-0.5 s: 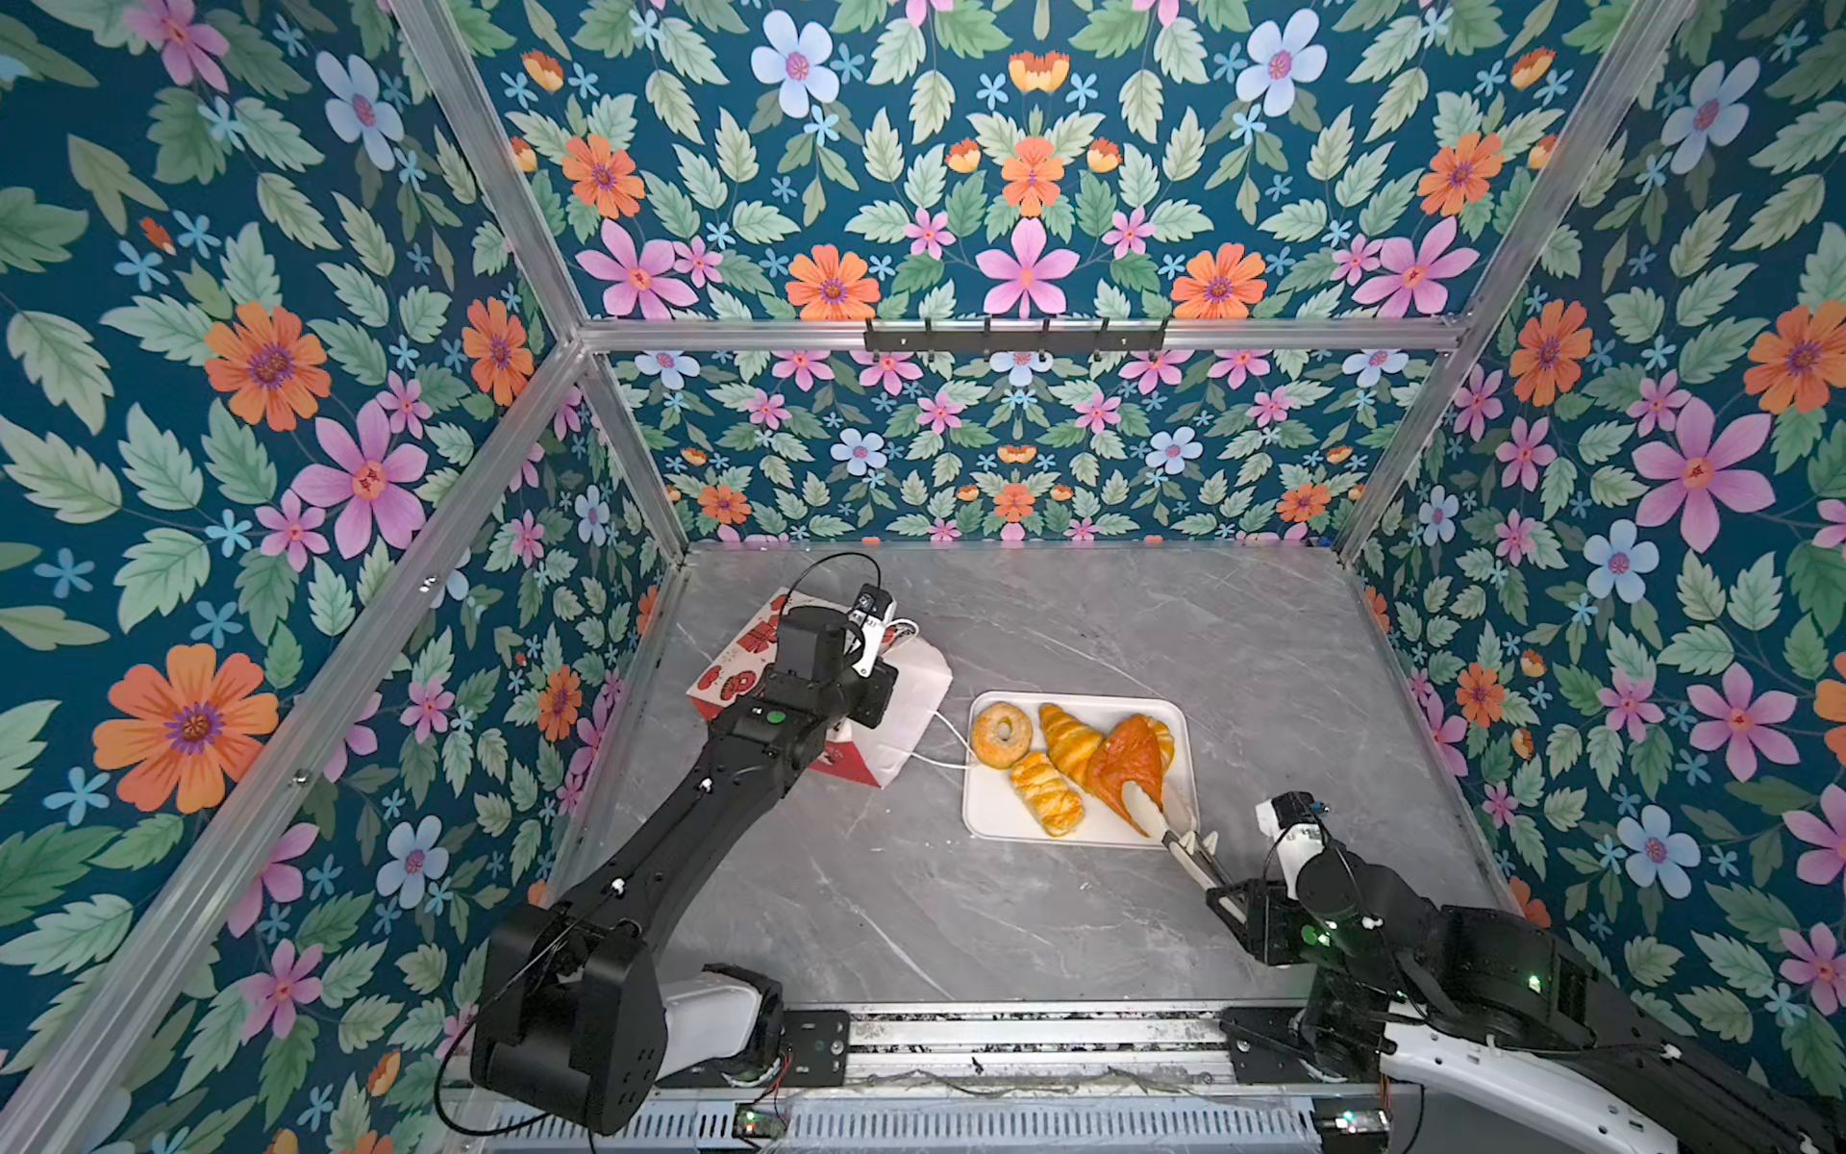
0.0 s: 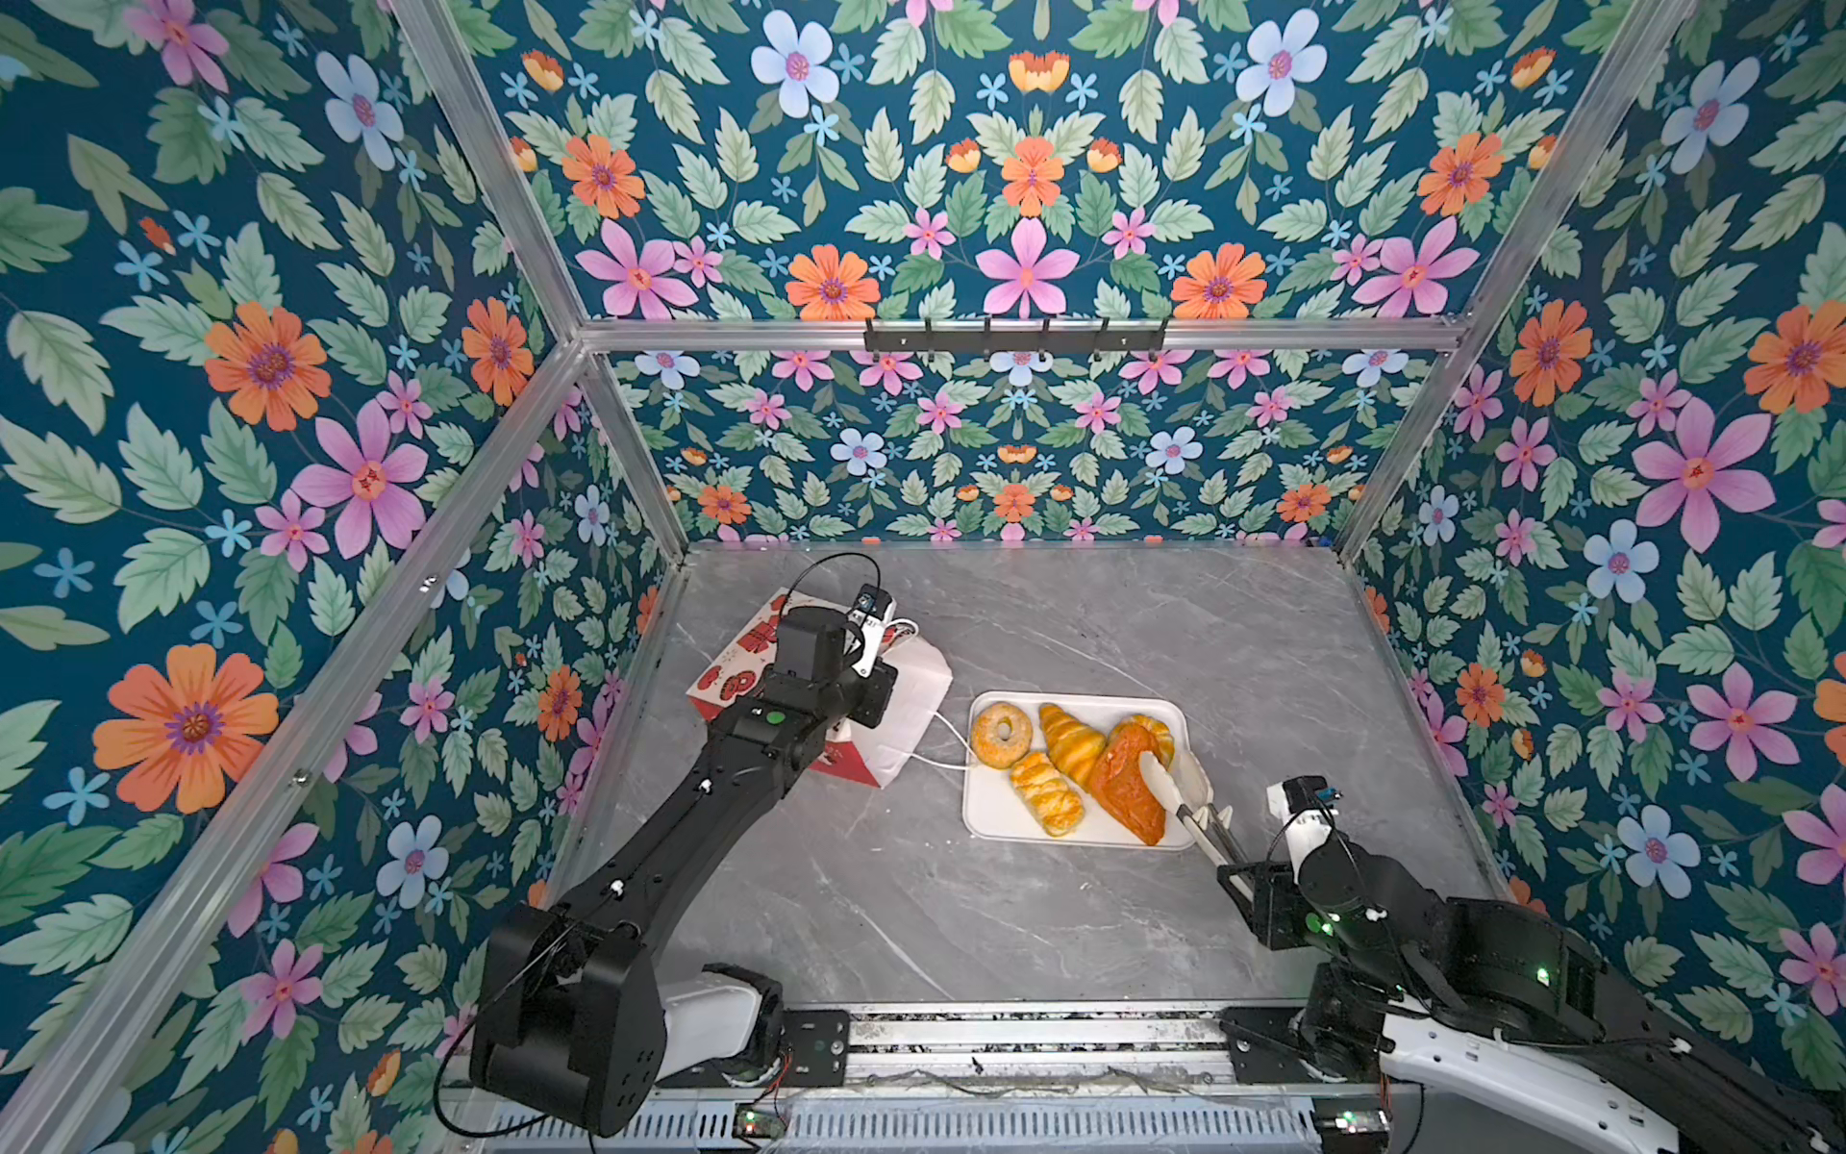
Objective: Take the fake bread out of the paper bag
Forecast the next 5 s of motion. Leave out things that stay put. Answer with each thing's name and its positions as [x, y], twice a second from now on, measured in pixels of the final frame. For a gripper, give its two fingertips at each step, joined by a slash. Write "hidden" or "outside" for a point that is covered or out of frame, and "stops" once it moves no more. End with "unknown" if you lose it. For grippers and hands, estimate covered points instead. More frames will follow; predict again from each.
red and white paper bag: [825, 687] [828, 689] [831, 691] [834, 692] [845, 691] [885, 682] [902, 673] [900, 666] [880, 661] [876, 652] [896, 624]
metal tongs with cream tips: [1200, 819] [1226, 796] [1252, 772] [1267, 755] stops
robot's left gripper: [885, 661]/[885, 661] [884, 661]/[884, 661] [886, 662]/[886, 662] [886, 661]/[886, 661] [887, 660]/[887, 660] [891, 613]/[891, 613] [901, 593]/[901, 593] [872, 601]/[872, 601] [809, 610]/[846, 607] [816, 609]/[817, 609] [861, 570]/[862, 570]
robot's right gripper: [1217, 875]/[1241, 873] [1270, 825]/[1299, 829] [1273, 809]/[1297, 820] [1252, 777]/[1274, 790] [1243, 766]/[1277, 786] [1253, 758]/[1288, 779] [1257, 754]/[1291, 776] [1253, 766]/[1287, 788] [1248, 771]/[1281, 793] stops

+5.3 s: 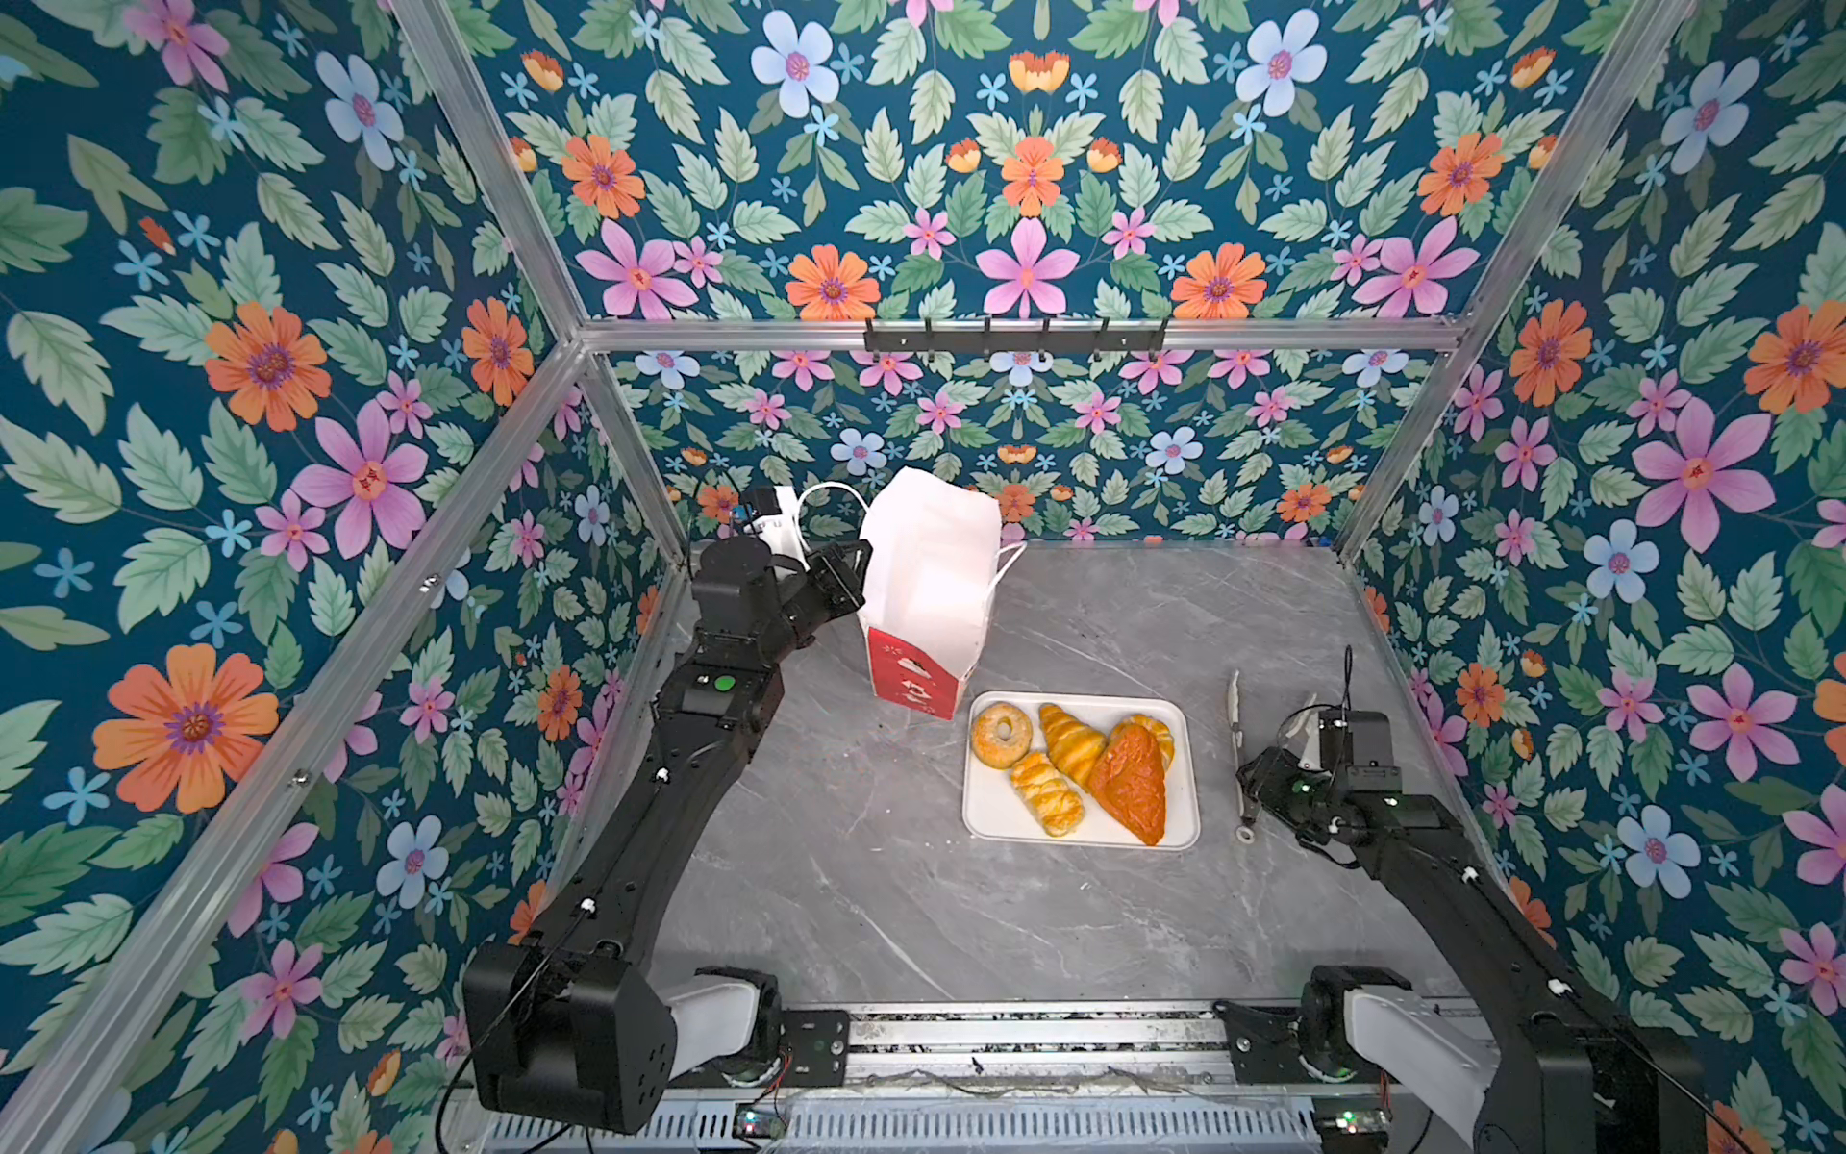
red and white paper bag: [929, 591] [920, 635] [934, 623] [945, 611] [920, 628] [893, 628] [873, 632] stops
robot's left gripper: [871, 545]/[872, 545] [879, 582]/[879, 582] [890, 572]/[890, 572] [891, 566]/[892, 566] [874, 586]/[874, 586] [827, 601]/[847, 587] [788, 613]/[830, 588] [694, 626]/[756, 597] [636, 770]/[700, 727] [698, 749]/[763, 724] [720, 705]/[789, 691]
robot's right gripper: [1240, 773]/[1270, 795] [1238, 777]/[1268, 799] [1235, 775]/[1265, 798] [1234, 776]/[1264, 799] [1234, 780]/[1264, 803] [1233, 782]/[1262, 805] [1231, 783]/[1261, 806] [1232, 778]/[1262, 800] [1236, 758]/[1271, 774] [1255, 745]/[1291, 761] [1275, 734]/[1317, 746]

